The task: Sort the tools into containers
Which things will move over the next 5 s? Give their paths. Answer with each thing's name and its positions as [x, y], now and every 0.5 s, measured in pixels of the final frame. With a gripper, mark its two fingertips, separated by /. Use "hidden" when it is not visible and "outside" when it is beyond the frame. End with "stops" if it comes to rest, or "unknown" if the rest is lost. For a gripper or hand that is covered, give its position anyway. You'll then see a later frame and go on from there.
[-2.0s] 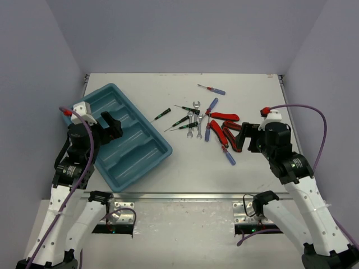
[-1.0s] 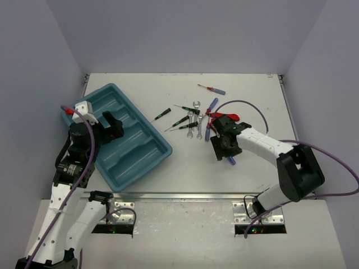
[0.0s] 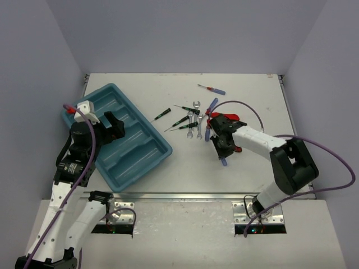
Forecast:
blue and red screwdriver: [220, 154] [171, 144] [150, 151] [141, 162] [137, 163] [137, 164] stops
blue and red screwdriver: [208, 130] hidden [208, 130] [208, 130] [208, 130] [208, 130] [208, 130] [195, 123] [182, 116] [153, 144] [135, 161]
robot's left gripper: [101, 128]/[122, 123] [96, 129]/[117, 123] [72, 138]/[91, 123] [73, 137]/[93, 123] [76, 135]/[96, 122] [82, 132]/[103, 122] [85, 131]/[106, 122] stops
robot's right gripper: [221, 158]/[223, 157] [179, 146]/[180, 144] [151, 149]/[150, 147] [152, 160]/[146, 146] [167, 128]/[181, 116] [200, 130]/[209, 131] [207, 132]/[213, 133] [208, 135]/[210, 135] [189, 123]/[191, 122] [159, 142]/[158, 140] [153, 163]/[143, 145]

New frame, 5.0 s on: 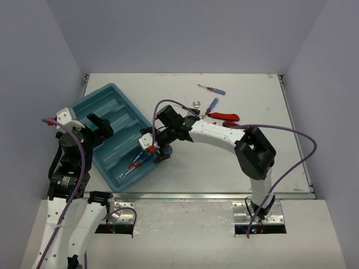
blue and red screwdriver: [210, 108] hidden [210, 108] [210, 108] [211, 110] [211, 101] [176, 105] [139, 131] [129, 153] [130, 163] [136, 169]
robot's left gripper: [86, 131]/[107, 121] [86, 131]/[107, 121] [86, 130]/[107, 121] [87, 130]/[108, 121] [87, 130]/[108, 121] [87, 130]/[108, 121] [82, 131]/[103, 121] [80, 132]/[101, 121] stops
robot's right gripper: [153, 161]/[143, 144] [163, 100]/[179, 90] [203, 99]/[218, 105] [209, 104]/[217, 108] [213, 107]/[215, 108] [214, 96]/[215, 96] [175, 101]/[177, 101] [136, 127]/[138, 126] [125, 153]/[125, 151] [130, 165]/[128, 162] [139, 164]/[132, 146]

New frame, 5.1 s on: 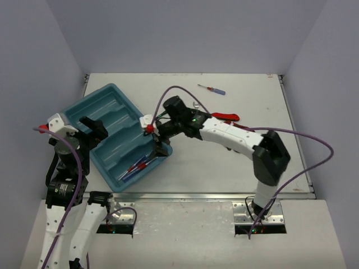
blue and red screwdriver: [213, 90] hidden [213, 90] [213, 90] [213, 90] [211, 90] [190, 102] [149, 140] [142, 162] [143, 168] [143, 168]
robot's left gripper: [79, 133]/[100, 122] [85, 131]/[105, 121] [90, 131]/[110, 122] [99, 129]/[120, 122] [102, 129]/[122, 123] [102, 129]/[122, 123] [98, 128]/[118, 122] [80, 131]/[100, 121] [81, 131]/[102, 121] [83, 131]/[103, 121] [97, 129]/[117, 122]
robot's right gripper: [149, 157]/[144, 137] [180, 104]/[191, 86] [212, 96]/[226, 85] [214, 95]/[226, 85] [214, 95]/[220, 87] [214, 95]/[215, 94] [197, 88]/[198, 87] [154, 144]/[154, 142] [148, 164]/[143, 158] [148, 156]/[145, 135] [192, 125]/[211, 117]

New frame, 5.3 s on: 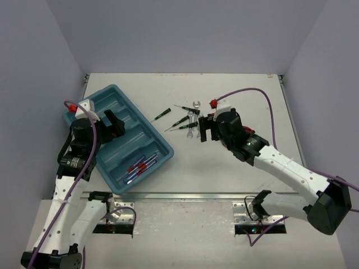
black and green precision screwdriver: [188, 109] [188, 109] [188, 109] [188, 109] [188, 109] [188, 109] [188, 109] [188, 109] [188, 109] [190, 108] [179, 95]
robot's right gripper: [201, 129]/[221, 124] [207, 134]/[226, 131] [208, 135]/[228, 132] [206, 139]/[226, 133] [204, 136]/[223, 130] [204, 138]/[223, 131] [199, 139]/[212, 132] [191, 108]/[199, 103] [192, 111]/[195, 107] [194, 110]/[195, 109] [187, 95]/[187, 94]

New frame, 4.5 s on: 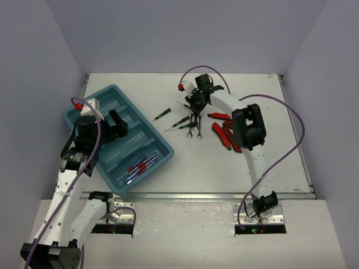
black and green precision screwdriver: [190, 108] [179, 95] [141, 117] [128, 134] [130, 143] stops
robot's left gripper: [105, 129]/[125, 125] [100, 129]/[120, 123] [87, 130]/[108, 122] [87, 130]/[108, 122] [88, 130]/[109, 122] [88, 130]/[109, 122] [90, 130]/[111, 122] stops
robot's right gripper: [194, 110]/[195, 109] [187, 95]/[187, 94] [140, 123]/[140, 121] [134, 137]/[133, 135] [135, 138]/[131, 127] [165, 110]/[169, 95] [188, 119]/[191, 110] [189, 123]/[190, 117] [187, 119]/[189, 112] [189, 127]/[189, 118] [189, 132]/[189, 125]

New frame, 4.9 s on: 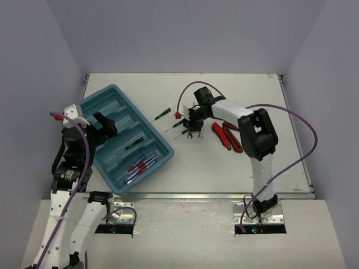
black and green precision screwdriver: [187, 129] [186, 130] [186, 129] [186, 122] [166, 125] [139, 139] [129, 147] stops
robot's right gripper: [189, 131]/[188, 124] [188, 130]/[188, 126] [188, 129]/[188, 128] [191, 126]/[190, 125] [175, 117]/[175, 115] [132, 138]/[131, 137] [131, 140]/[127, 126] [176, 111]/[177, 94] [180, 125]/[179, 114] [180, 122]/[180, 121] [185, 121]/[185, 120]

